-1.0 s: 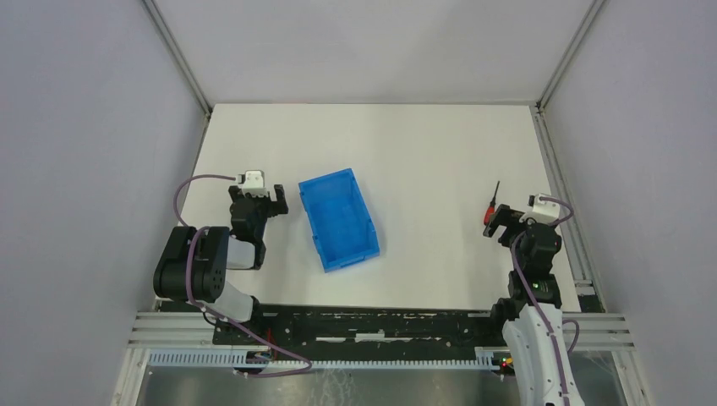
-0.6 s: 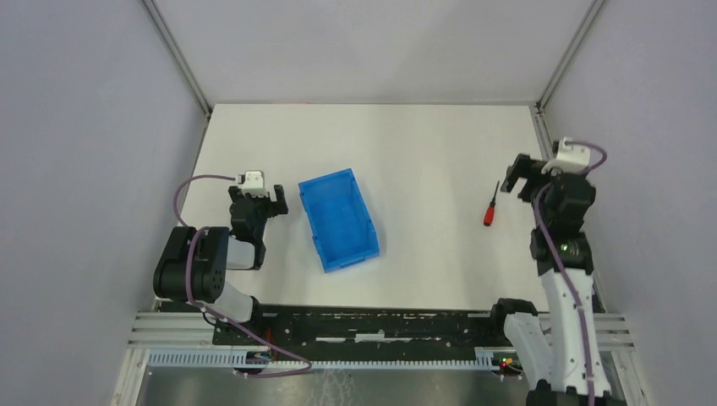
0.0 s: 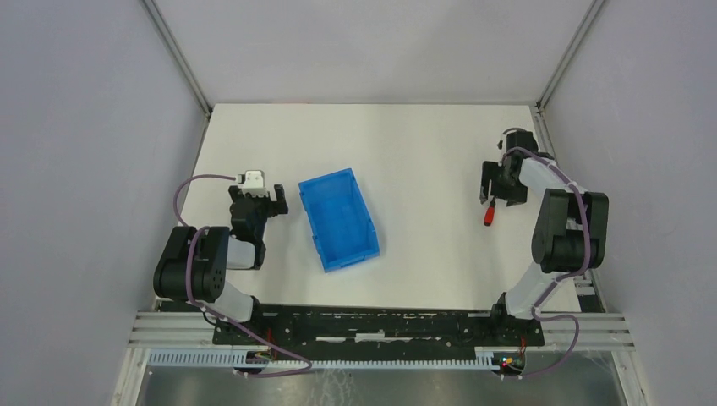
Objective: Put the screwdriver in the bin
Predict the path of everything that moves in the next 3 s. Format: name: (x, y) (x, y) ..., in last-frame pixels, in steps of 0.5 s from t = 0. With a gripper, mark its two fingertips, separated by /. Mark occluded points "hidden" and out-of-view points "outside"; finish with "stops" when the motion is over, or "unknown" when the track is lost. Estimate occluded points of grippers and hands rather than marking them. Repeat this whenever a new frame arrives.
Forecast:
red-handled screwdriver: (492, 206) (501, 192) (460, 163) (366, 211) (342, 227) (334, 229) (325, 230)
robot's right gripper: (484, 199)/(508, 203) (500, 195)/(500, 195) (444, 162)/(445, 161) (342, 211)/(342, 211) (349, 229)/(350, 229) (339, 226)/(348, 221) (327, 205)/(348, 191)

